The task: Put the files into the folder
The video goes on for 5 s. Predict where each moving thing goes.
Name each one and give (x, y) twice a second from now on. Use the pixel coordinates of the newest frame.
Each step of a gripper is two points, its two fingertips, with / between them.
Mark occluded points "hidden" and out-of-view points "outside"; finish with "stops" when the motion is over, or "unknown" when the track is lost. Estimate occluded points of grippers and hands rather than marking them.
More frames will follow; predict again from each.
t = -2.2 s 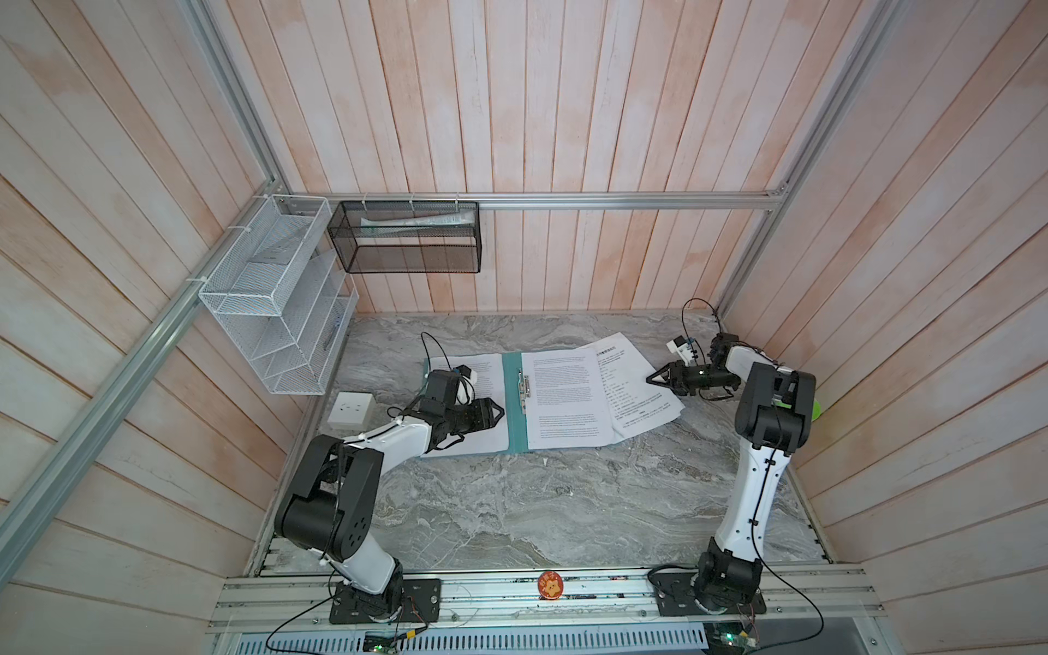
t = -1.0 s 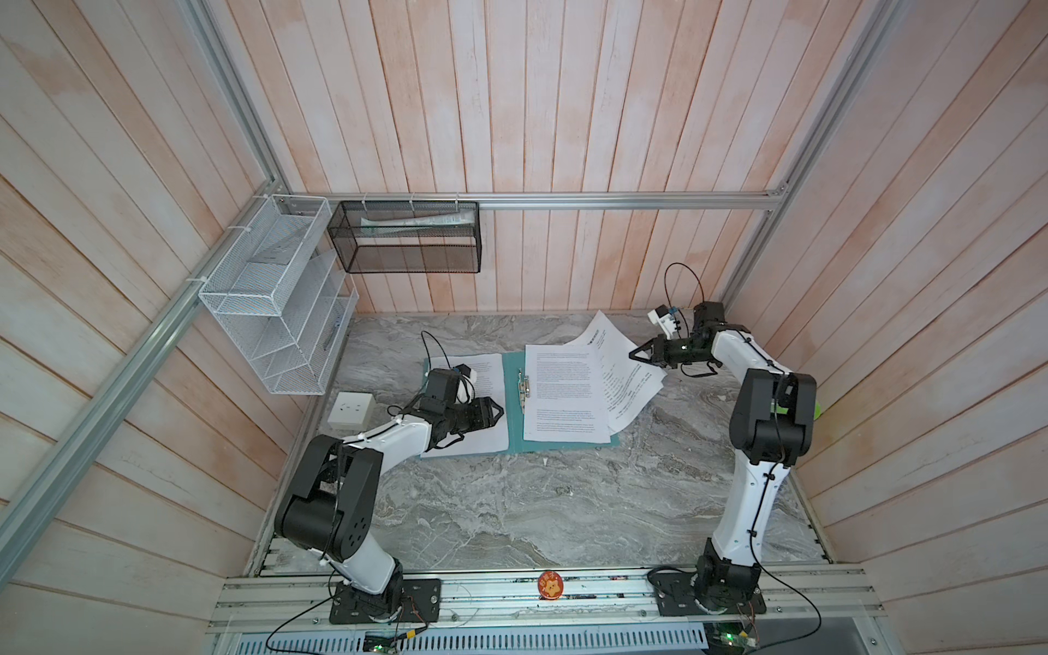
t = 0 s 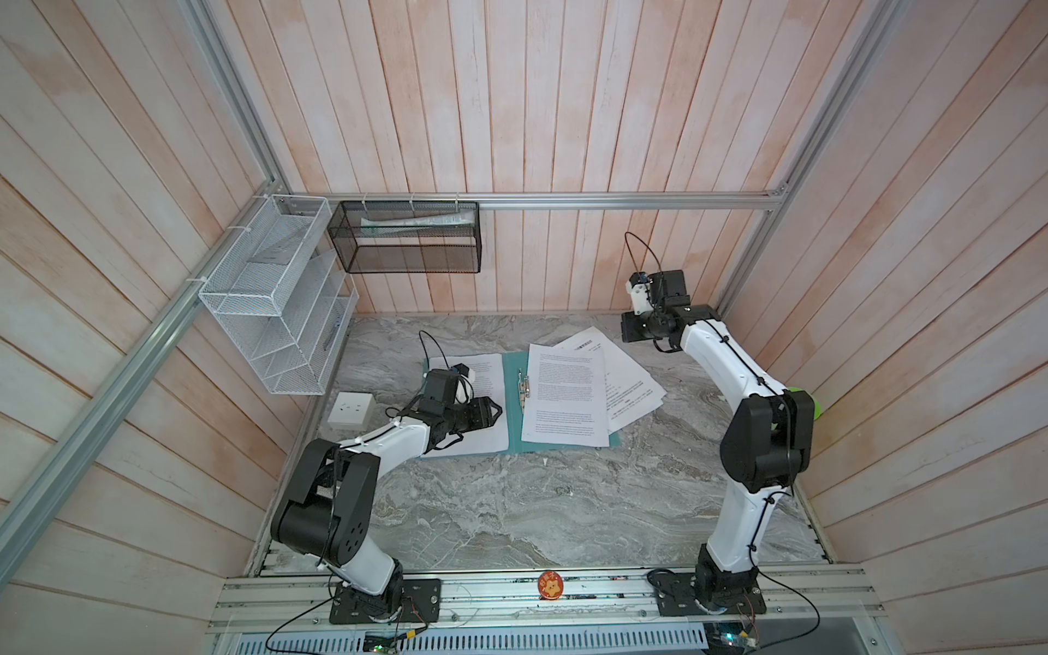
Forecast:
printed sheet with bold title: (608, 382) (608, 382) (608, 382) (606, 370) (621, 343) (608, 349) (577, 380) (570, 383) stops
robot's right gripper: (626, 326)/(627, 326) (665, 365)/(677, 373) (633, 378)/(640, 384) (626, 384)/(626, 384) (633, 324)/(633, 324) (641, 301)/(641, 301) (605, 389)/(605, 389) (596, 396)/(596, 396) (576, 397)/(589, 407) (619, 415)/(630, 421) (614, 418)/(616, 419)

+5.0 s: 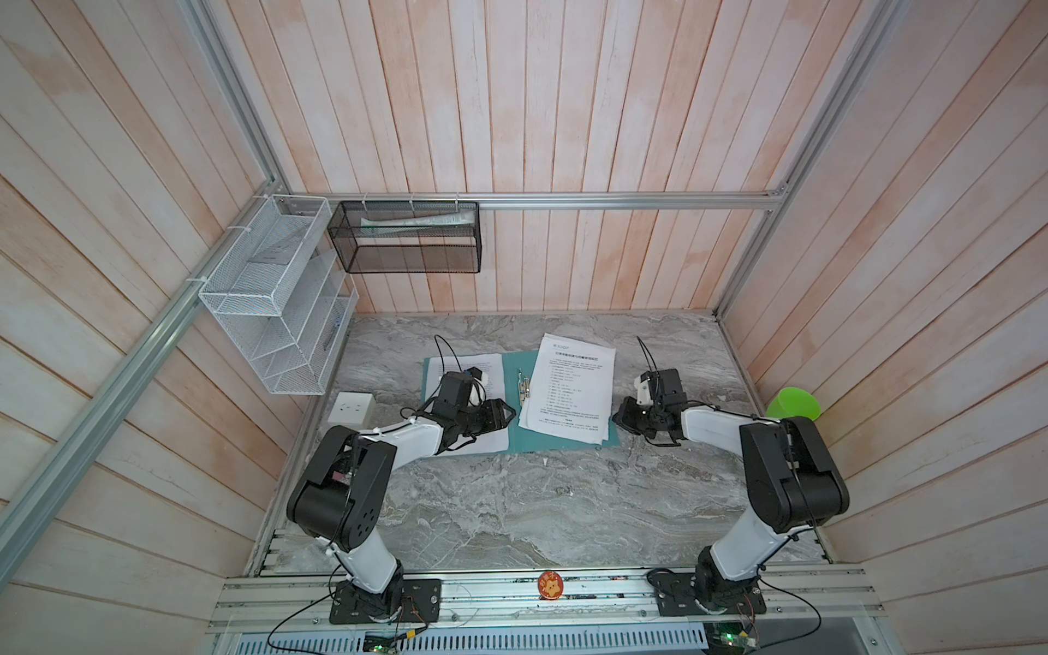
robot's right gripper: (614, 418)/(616, 419) (602, 417)/(604, 418) (623, 387)/(637, 395) (609, 373)/(615, 380) (601, 361)/(606, 368) (586, 362)/(589, 365) (582, 356)/(584, 357) (581, 358)/(581, 358) (584, 359)/(584, 359) (577, 367)/(580, 370) (592, 322)/(606, 325)

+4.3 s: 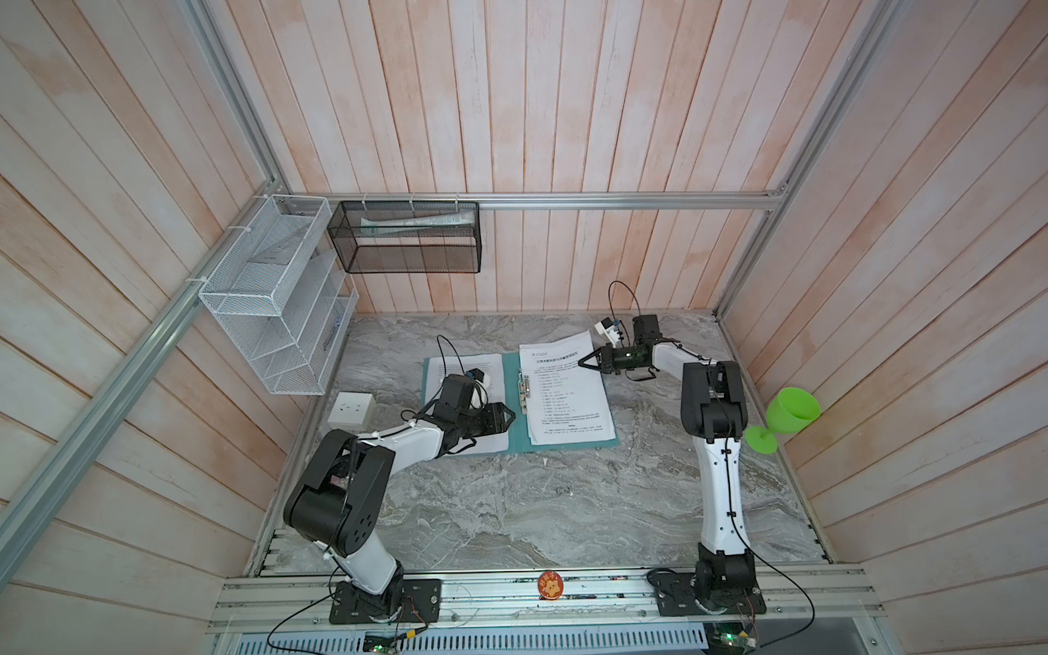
robot's left gripper: (497, 420)/(514, 416) (495, 417)/(513, 414) (498, 418)/(517, 415) (507, 429)/(526, 428) (517, 436)/(537, 437) (521, 440)/(541, 441) (523, 445)/(543, 447) (532, 449)/(553, 454) (496, 380)/(519, 381) (497, 334)/(518, 335) (493, 342)/(514, 342)
robot's right gripper: (579, 363)/(579, 363) (587, 348)/(599, 354) (586, 326)/(590, 327) (560, 319)/(565, 320) (561, 334)/(567, 335) (563, 341)/(568, 342) (562, 345)/(567, 345) (565, 319)/(573, 319) (571, 388)/(578, 387) (557, 463)/(566, 462) (550, 461)/(558, 460)

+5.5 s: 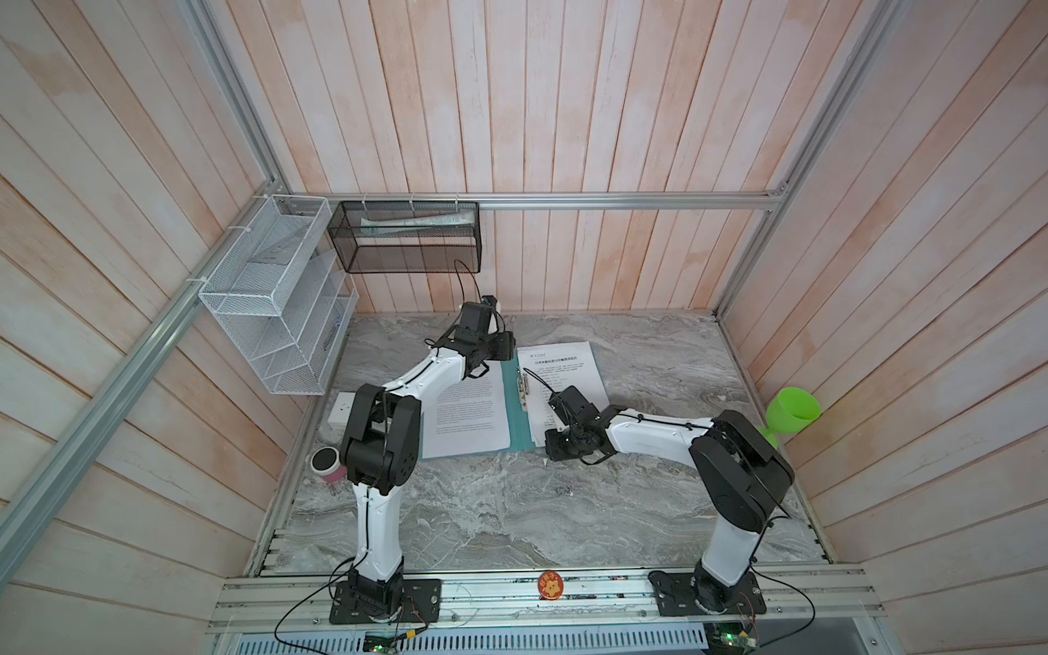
robot's left gripper: (494, 342)/(514, 342) (495, 327)/(516, 327) (503, 322)/(524, 324) (507, 325)/(529, 326) (512, 330)/(532, 330) (518, 342)/(536, 343) (520, 346)/(535, 348) (514, 345)/(534, 348) stops
robot's right gripper: (547, 450)/(555, 449) (562, 405)/(574, 406) (600, 379)/(612, 382) (598, 375)/(611, 379) (606, 374)/(618, 377) (606, 375)/(618, 378) (605, 377)/(617, 379) (609, 386)/(621, 390) (600, 408)/(611, 412) (597, 407)/(607, 411) (601, 375)/(613, 379)

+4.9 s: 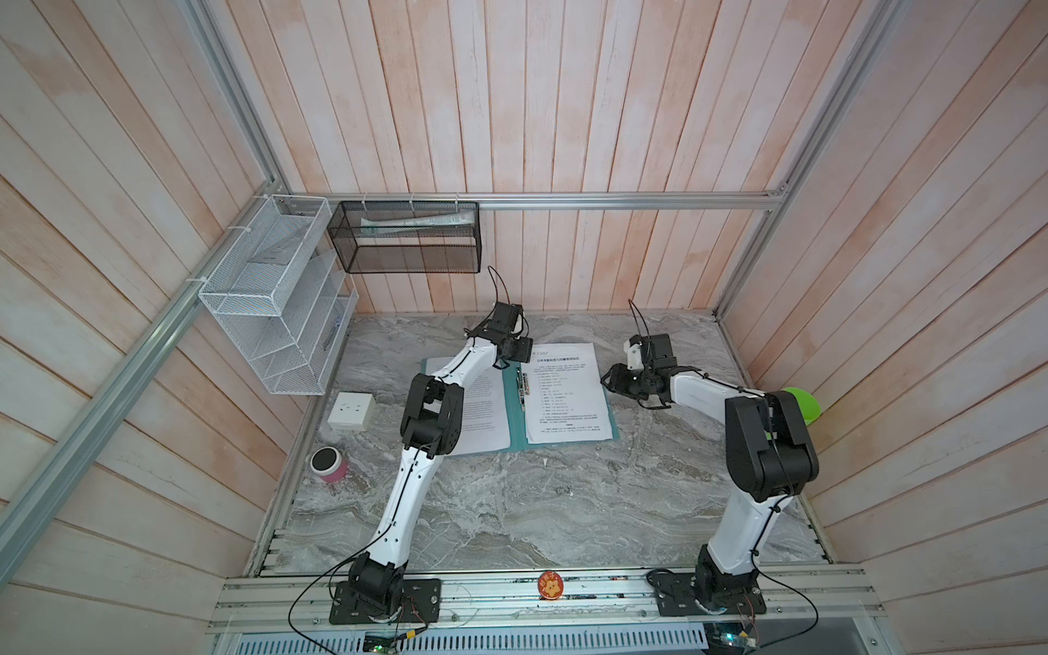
robot's left gripper: (511, 348)/(531, 351) (506, 335)/(531, 338) (503, 342)/(529, 343) (503, 345)/(529, 346) (495, 363)/(521, 364) (483, 381)/(508, 379) (501, 373)/(520, 370) (510, 361)/(528, 358) (515, 367)/(531, 364) stops
robot's right gripper: (602, 381)/(614, 385) (594, 361)/(604, 365) (586, 352)/(594, 356) (579, 350)/(588, 354) (580, 334)/(590, 338) (562, 379)/(571, 382) stops

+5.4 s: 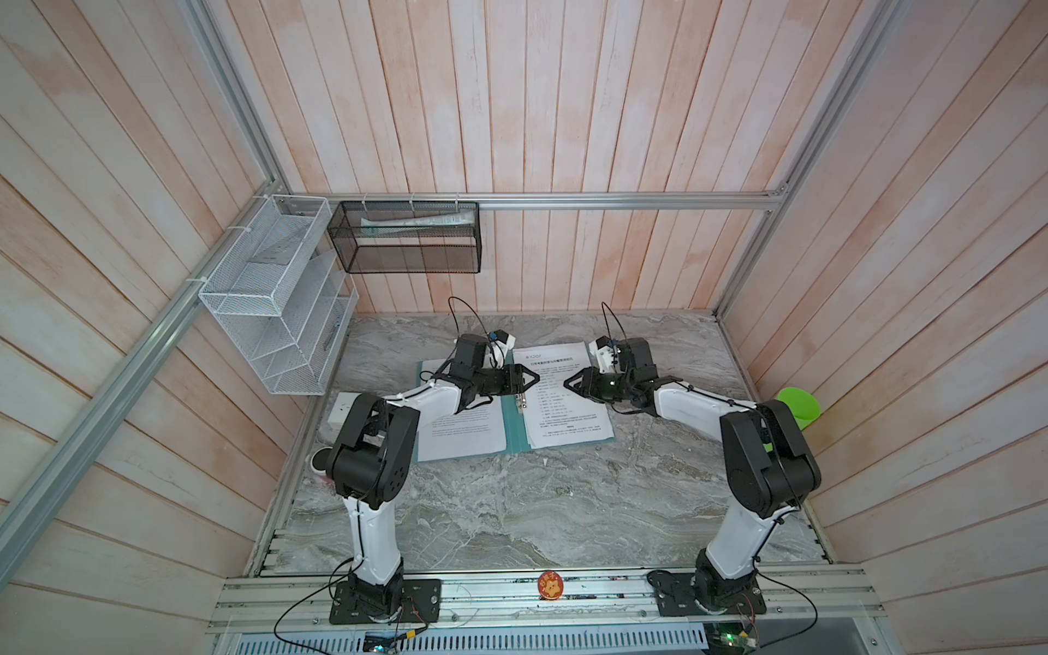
robot's left gripper: (525, 380)/(538, 378) (494, 402)/(508, 399) (479, 433)/(492, 429) stops
robot's right gripper: (565, 383)/(572, 386) (532, 387)/(537, 390) (519, 391)/(523, 394) (517, 396)/(521, 399) (516, 395)/(520, 399) (514, 393)/(518, 397) (514, 393)/(516, 395) (515, 394)/(515, 395) (517, 400)/(517, 400) stops

